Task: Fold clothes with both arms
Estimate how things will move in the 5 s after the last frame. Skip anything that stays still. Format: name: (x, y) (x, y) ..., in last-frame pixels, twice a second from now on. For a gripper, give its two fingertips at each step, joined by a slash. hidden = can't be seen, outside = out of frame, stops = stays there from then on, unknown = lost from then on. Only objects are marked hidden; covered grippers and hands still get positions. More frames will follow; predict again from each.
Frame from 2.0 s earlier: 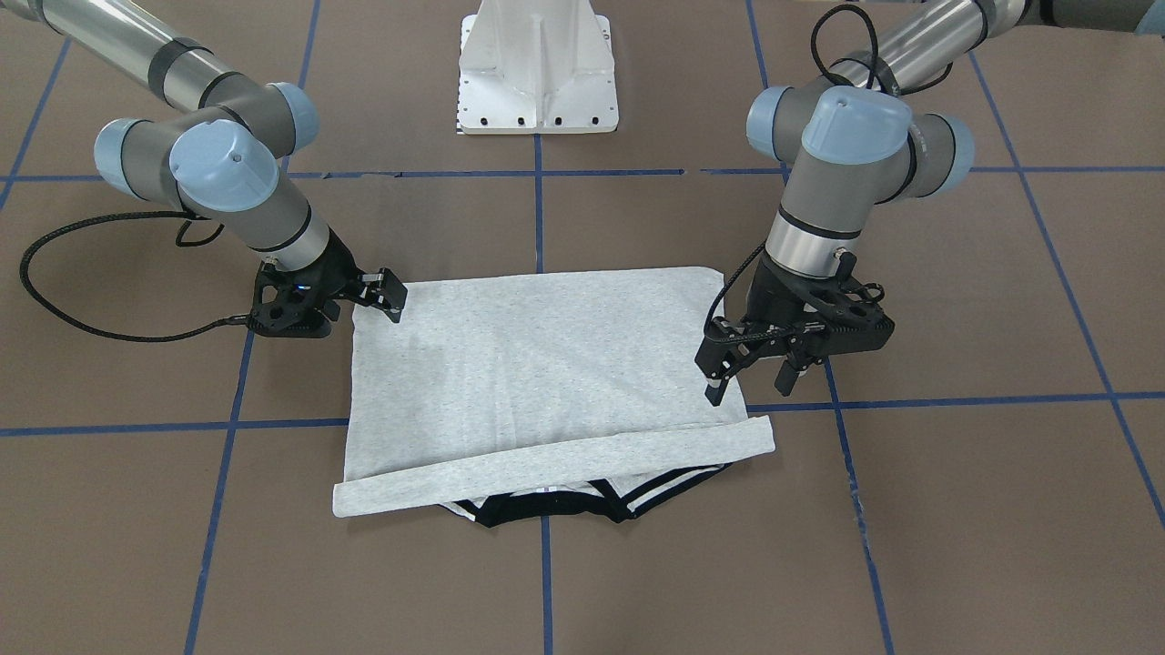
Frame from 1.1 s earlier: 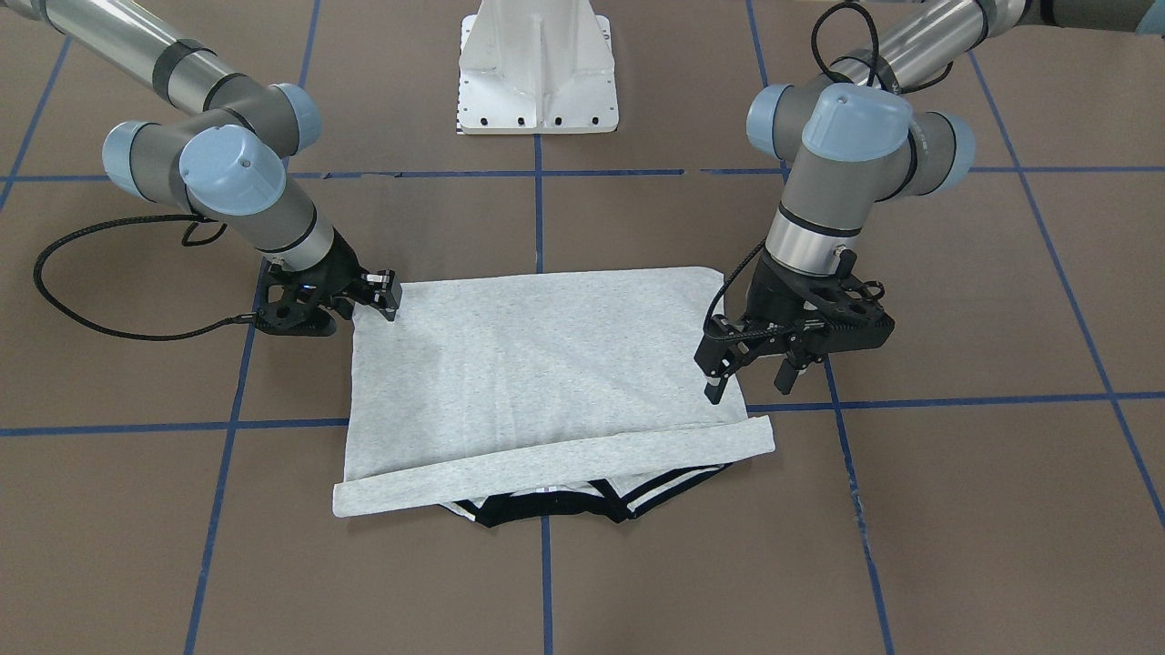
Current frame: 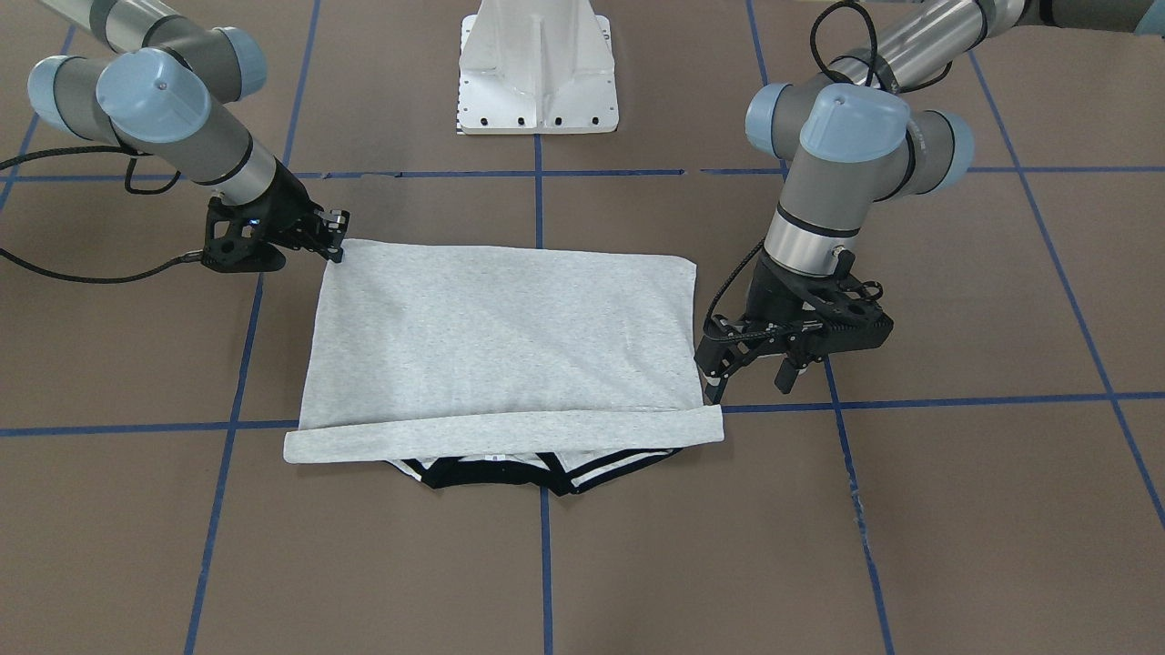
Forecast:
grey shirt with black stripes: (502, 358) (444, 278) (419, 243) (417, 240) (417, 240) (417, 240) (417, 240) (434, 256) (464, 284) (495, 312) (516, 338)
robot's left gripper: (779, 393)/(714, 402) (780, 393)/(716, 402) (779, 392)/(715, 400) (734, 341)/(672, 344) (642, 238)/(589, 245) (616, 210)/(567, 220) (612, 219)/(575, 227) (597, 227)/(593, 228) (617, 260)/(617, 261) (659, 349)/(658, 349) (675, 429)/(674, 429)
robot's right gripper: (315, 224)/(314, 224) (323, 137)/(323, 137) (339, 84)/(331, 87) (369, 88)/(317, 106) (331, 141)/(272, 156) (318, 163)/(258, 177) stops

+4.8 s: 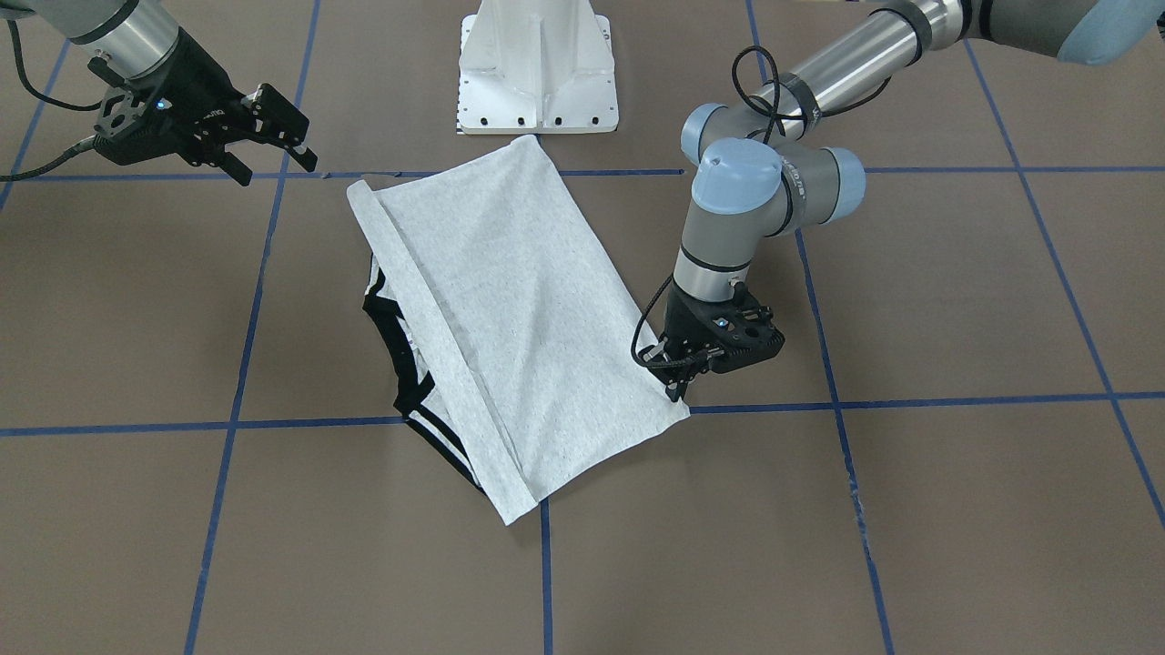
grey shirt with black stripes: (512, 327) (521, 349) (530, 371) (535, 382) stops
robot's left gripper: (672, 396)/(671, 396) (660, 473)/(659, 473) (645, 522)/(640, 523) (687, 518)/(630, 523) (726, 440)/(660, 441) (759, 345)/(692, 338) (763, 308)/(695, 298) (762, 307)/(695, 298) (761, 305)/(693, 296) stops
robot's right gripper: (313, 168)/(253, 182) (312, 172)/(252, 185) (312, 172)/(252, 185) (319, 185)/(259, 197) (363, 232)/(301, 240) (454, 257)/(388, 261) (490, 264)/(428, 267) (470, 253)/(410, 255) (466, 248)/(407, 250) (456, 250)/(396, 252) (418, 247)/(357, 249)

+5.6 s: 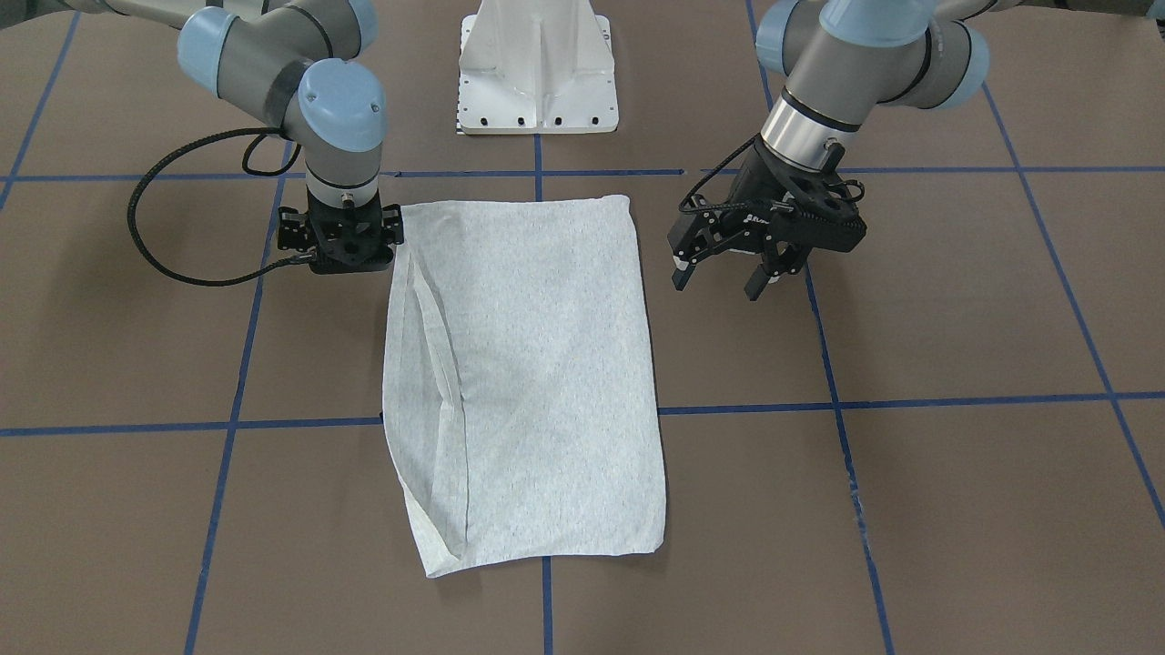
robot's left gripper: (745, 298)/(678, 288) (746, 298)/(678, 287) (748, 299)/(681, 288) (747, 298)/(680, 287) (745, 298)/(678, 287) (743, 296)/(676, 285) (744, 290)/(676, 277) (741, 274)/(672, 256) stops
robot's right gripper: (381, 258)/(314, 263) (442, 309)/(376, 316) (451, 331)/(388, 338) (440, 337)/(376, 344) (395, 350)/(327, 358) (369, 356)/(298, 368) (437, 385)/(366, 403) (449, 414)/(380, 432) (457, 411)/(391, 431) (448, 412)/(383, 434) (425, 426)/(357, 448)

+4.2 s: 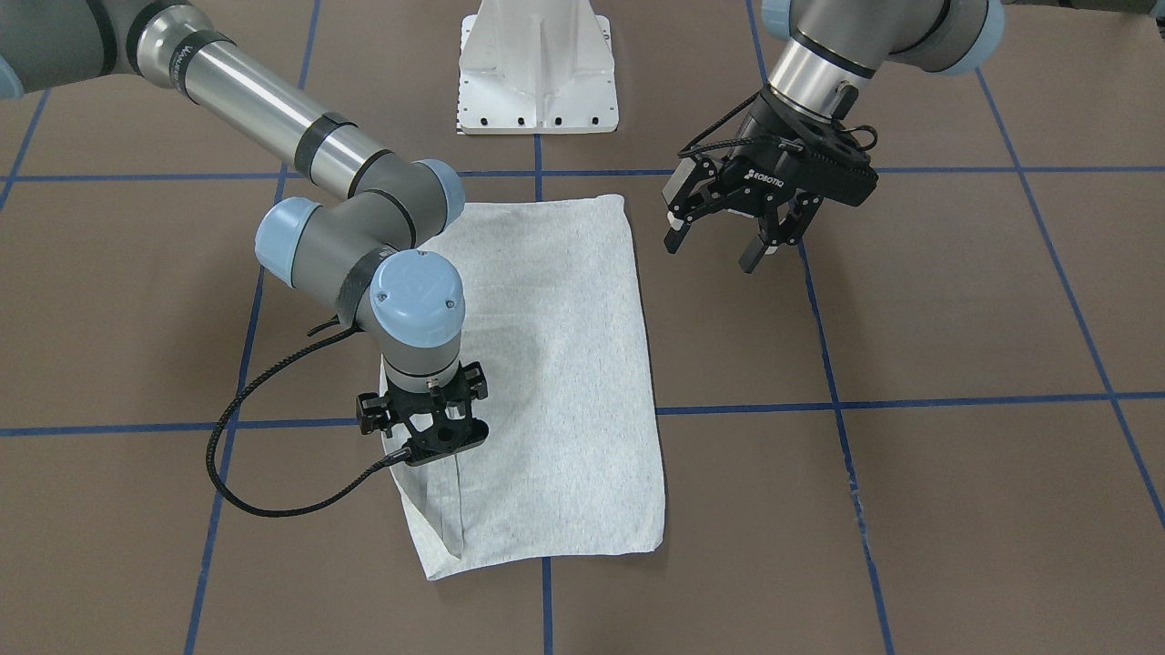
robot's left gripper: (740, 270)/(670, 251) (740, 270)/(670, 251) (735, 269)/(665, 249) (733, 268)/(663, 247) (717, 247)/(649, 225) (637, 187)/(579, 177) (614, 188)/(562, 188) (631, 199)/(580, 205) (634, 200)/(583, 209) (633, 203)/(584, 212) (624, 208)/(591, 214)
robot's right gripper: (456, 410)/(390, 431) (441, 417)/(375, 438) (409, 433)/(339, 456) (370, 453)/(296, 474) (378, 428)/(300, 453) (369, 330)/(295, 356) (371, 274)/(300, 295) (383, 263)/(314, 282) stops

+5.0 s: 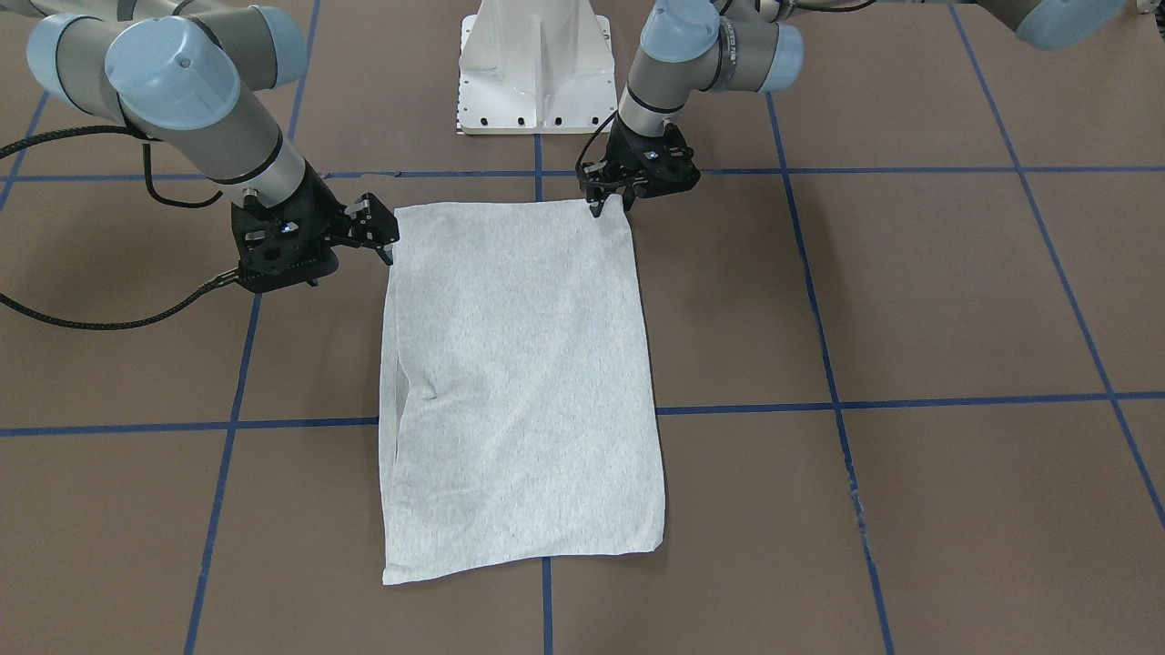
robot's left gripper: (623, 209)/(592, 215) (620, 210)/(594, 215) (606, 210)/(600, 211) (595, 199)/(593, 199) stops
robot's right gripper: (388, 260)/(319, 280) (387, 261)/(318, 280) (387, 261)/(318, 280) (405, 253)/(338, 263) (452, 229)/(392, 222) (470, 215)/(419, 196) (467, 218)/(421, 193) (461, 227)/(415, 200) (458, 231)/(413, 204) (458, 231)/(416, 206) (462, 225)/(428, 206)

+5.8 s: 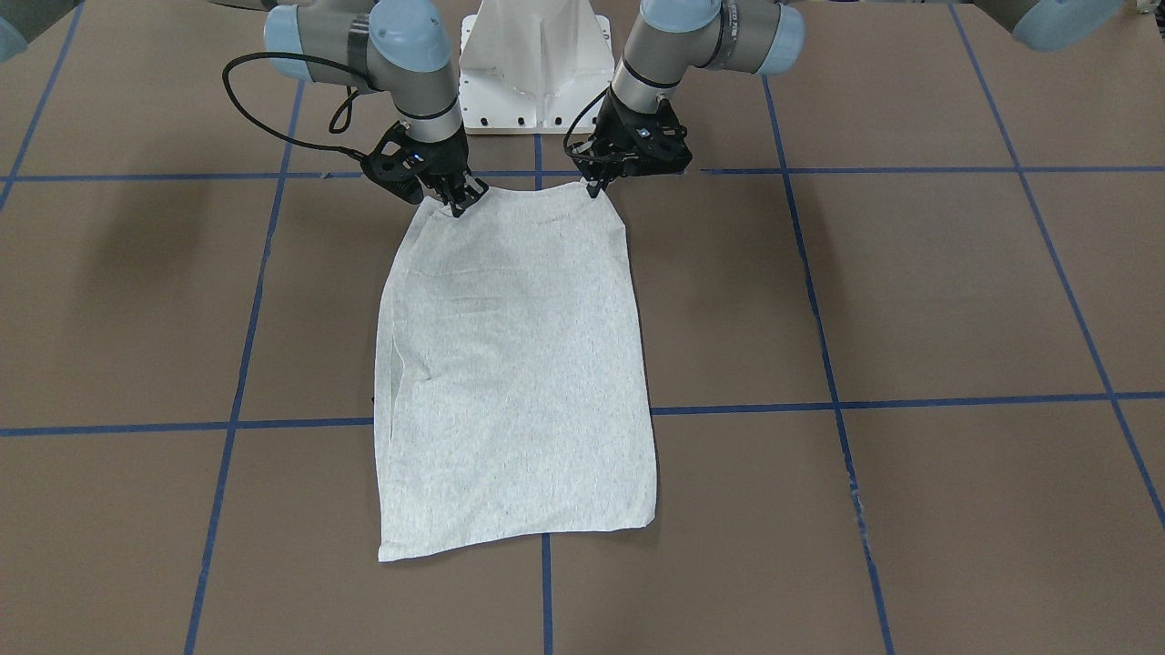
grey shirt with black stripes: (513, 371) (530, 318) (546, 266) (552, 266) (555, 284) (556, 305) (557, 327) (557, 337) stops
robot's left gripper: (593, 195)/(591, 195) (596, 162)/(594, 162) (605, 76)/(603, 76) (612, 70)/(610, 70) (638, 159)/(636, 159) (652, 209)/(651, 210) (677, 270)/(659, 278) (772, 340)/(720, 368) (818, 350)/(756, 369) (1045, 374)/(962, 373) outside
robot's right gripper: (458, 213)/(454, 211) (465, 194)/(460, 191) (473, 126)/(468, 124) (485, 114)/(480, 112) (495, 194)/(489, 192) (513, 261)/(508, 260) (534, 321)/(515, 315) (544, 367)/(488, 342) (483, 396)/(417, 374) (243, 456)/(163, 442) (15, 434)/outside

